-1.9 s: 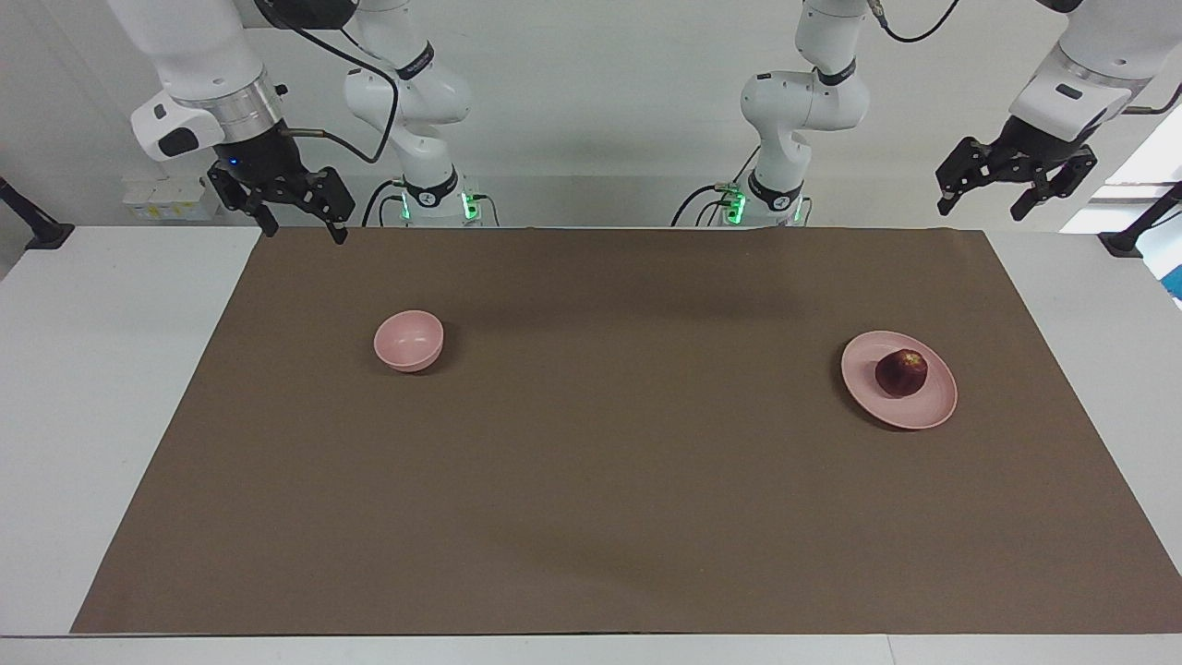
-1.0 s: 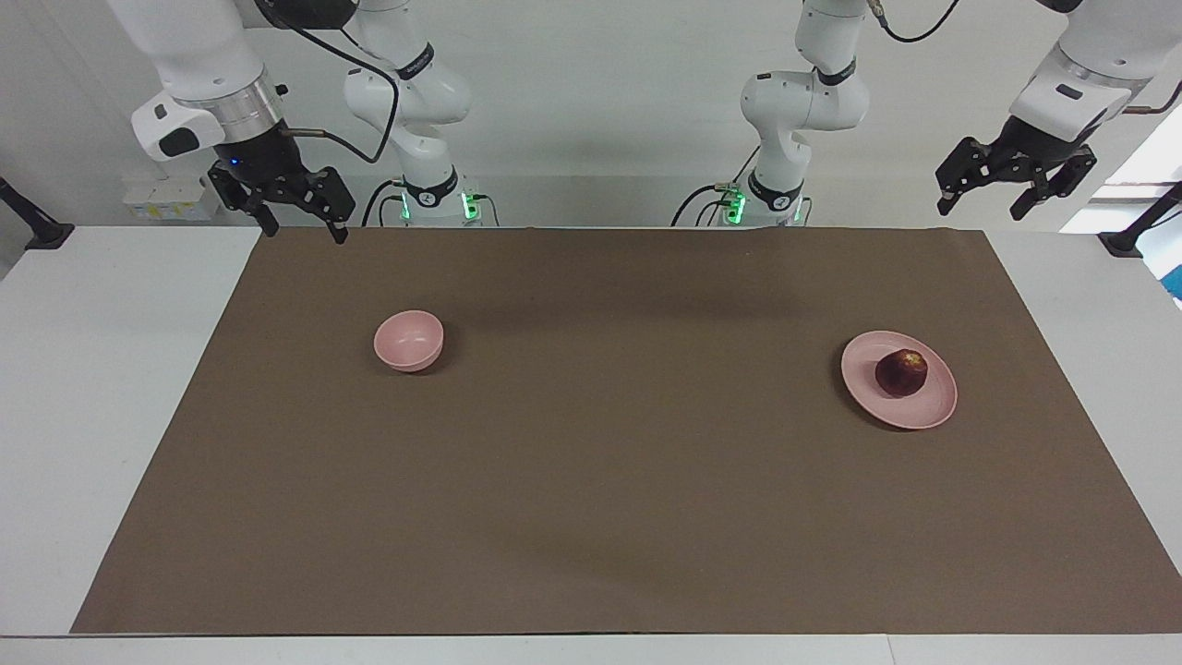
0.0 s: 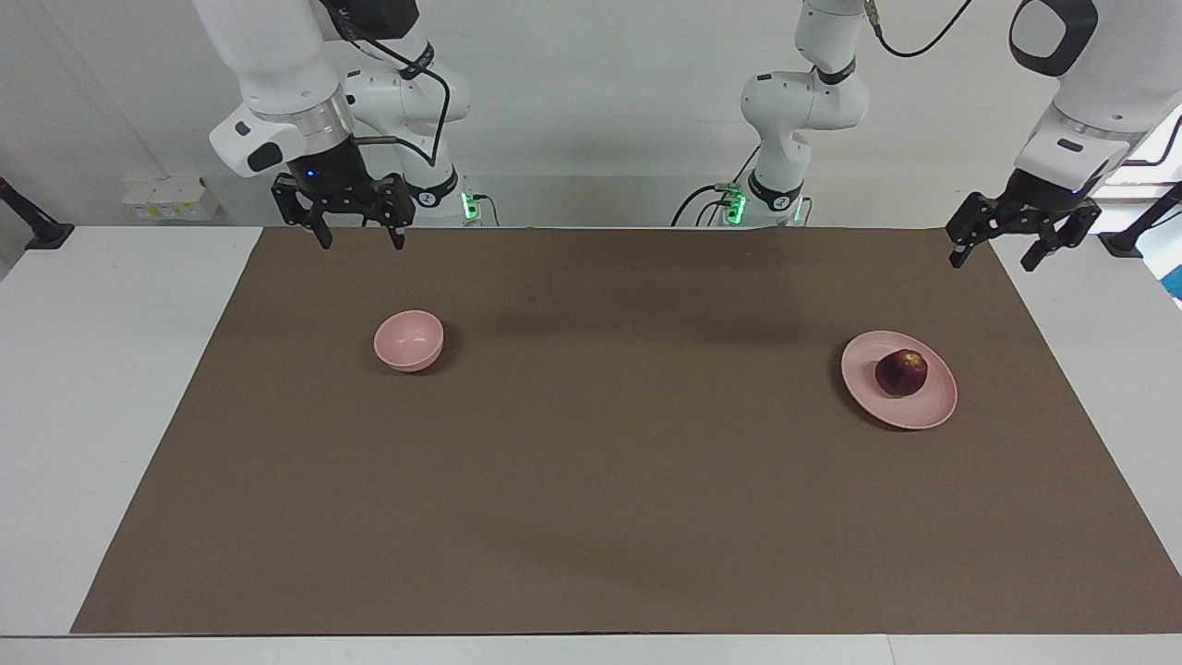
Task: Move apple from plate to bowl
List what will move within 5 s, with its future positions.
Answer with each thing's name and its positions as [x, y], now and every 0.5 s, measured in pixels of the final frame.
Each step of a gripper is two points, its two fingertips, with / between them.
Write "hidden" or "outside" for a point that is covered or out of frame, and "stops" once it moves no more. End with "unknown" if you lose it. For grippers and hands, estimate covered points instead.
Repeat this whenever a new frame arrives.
dark red apple: [901, 371] [901, 371] [901, 371] [904, 372] [908, 373] [869, 365] [790, 358] [714, 344] [694, 334] stops
robot's left gripper: [959, 264]/[1026, 266] [937, 315]/[1000, 320] [902, 365]/[957, 371] [889, 373]/[938, 379] [899, 375]/[935, 379] [870, 361]/[905, 368] [779, 355]/[810, 364] [706, 341]/[736, 350] [678, 333]/[709, 341] stops
robot's right gripper: [331, 244]/[397, 245] [375, 299]/[440, 297] [457, 334]/[513, 336] [520, 329]/[568, 340] [571, 321]/[613, 338] [621, 316]/[652, 343] [659, 313]/[681, 348] [673, 321]/[693, 357] [677, 321]/[696, 356] stops

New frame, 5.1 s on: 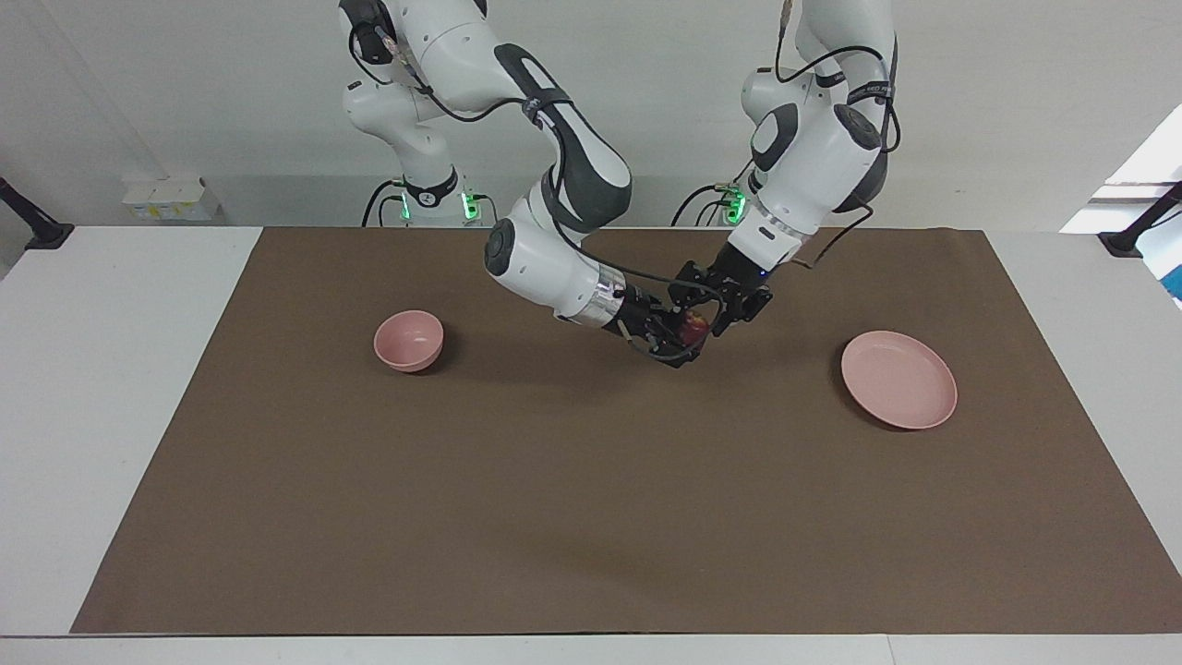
dark red apple: [685, 331] [661, 335] [590, 340] [520, 345] [452, 351] [419, 337] [401, 336] [405, 340] stops
robot's left gripper: [671, 322]/[713, 332] [711, 293]/[760, 303] [816, 289]/[878, 296] [942, 236]/[1014, 244] [951, 233]/[1024, 242] [950, 231]/[1023, 239] [949, 229]/[1021, 237] [945, 228]/[1018, 235] [943, 223]/[1015, 230] [943, 216]/[1016, 223] [938, 214]/[1009, 220]
robot's right gripper: [681, 329]/[695, 356] [660, 332]/[676, 358] [586, 329]/[613, 345] [511, 346]/[547, 352] [438, 358]/[479, 358] [401, 346]/[439, 345] [387, 339]/[423, 339] [390, 348]/[435, 347] [365, 328]/[419, 328] [303, 279]/[365, 281] [283, 232]/[348, 236]

